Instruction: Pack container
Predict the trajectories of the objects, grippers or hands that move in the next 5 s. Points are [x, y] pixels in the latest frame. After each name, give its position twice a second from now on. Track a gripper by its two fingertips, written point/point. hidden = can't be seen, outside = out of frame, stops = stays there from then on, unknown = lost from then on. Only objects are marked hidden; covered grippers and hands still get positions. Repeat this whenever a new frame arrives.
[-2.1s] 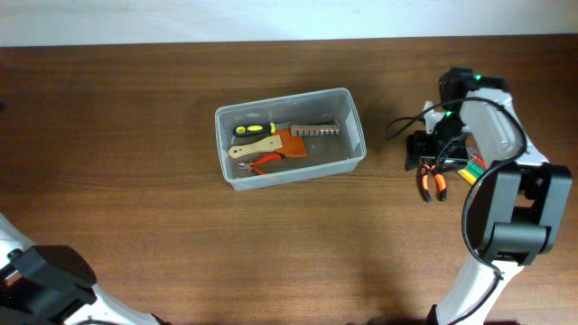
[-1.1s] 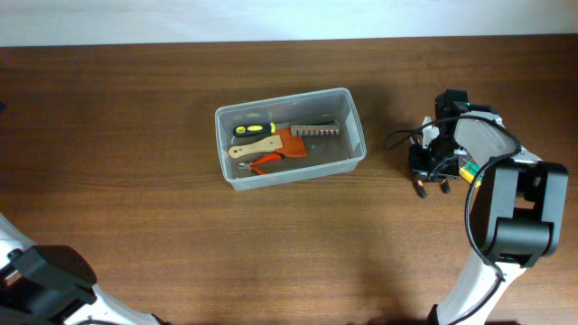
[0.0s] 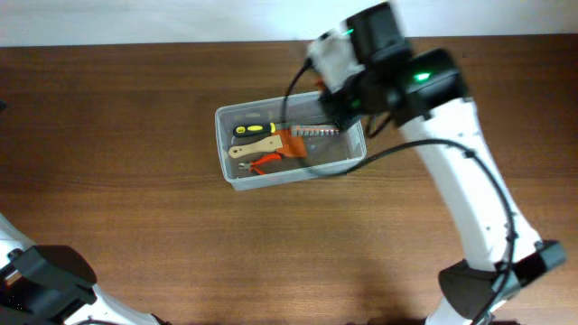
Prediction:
orange and black pliers: [332, 92] [310, 135] [300, 156] [298, 161] stops
colored screwdriver set in clear case: hidden [467, 162] [467, 162] [467, 162] [467, 162] [467, 162] [467, 162] [469, 162] [470, 162] [443, 145] [403, 96]
robot's right gripper: [326, 102]/[326, 101] [311, 147]/[311, 147] [312, 152]/[311, 144] [367, 67]/[380, 53] [474, 115]/[515, 115] [460, 160]/[492, 151] [460, 170]/[492, 152] [455, 171]/[480, 157] [456, 168]/[477, 160] [431, 160]/[451, 157] [393, 95]/[414, 86]

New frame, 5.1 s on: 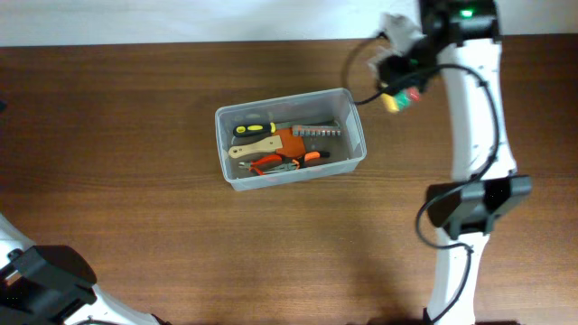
orange and black pliers: [298, 162] [298, 162] [298, 162] [298, 162] [296, 163] [292, 163] [290, 164] stops
colored screwdriver set in clear case: [395, 86] [330, 119] [303, 136] [303, 139] [302, 140] [299, 141] [296, 141] stops
clear plastic container: [290, 139] [290, 139] [290, 139] [290, 139] [287, 139] [281, 140] [278, 140] stops
robot's right gripper: [371, 84]/[392, 73] [301, 128]/[306, 107] [301, 141]/[300, 109] [303, 106]/[324, 67] [412, 97]/[412, 97] [362, 148]/[363, 148] [351, 164]/[351, 164] [380, 91]/[393, 87] [441, 83]/[514, 74] [527, 103]/outside [482, 186]/[545, 202]

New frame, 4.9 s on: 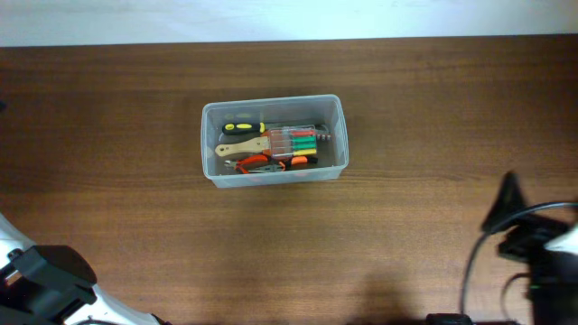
robot's left gripper: outside outside outside/[2, 112] outside/[18, 124] outside/[20, 123] [119, 93]/[174, 79] [72, 83]/[146, 72] [124, 191]/[177, 180] [139, 218]/[186, 207] [129, 224]/[175, 209] [129, 224]/[175, 209]
robot's right gripper: [504, 174]/[573, 192] [438, 212]/[487, 224] [428, 219]/[475, 231] [427, 223]/[473, 234] stops

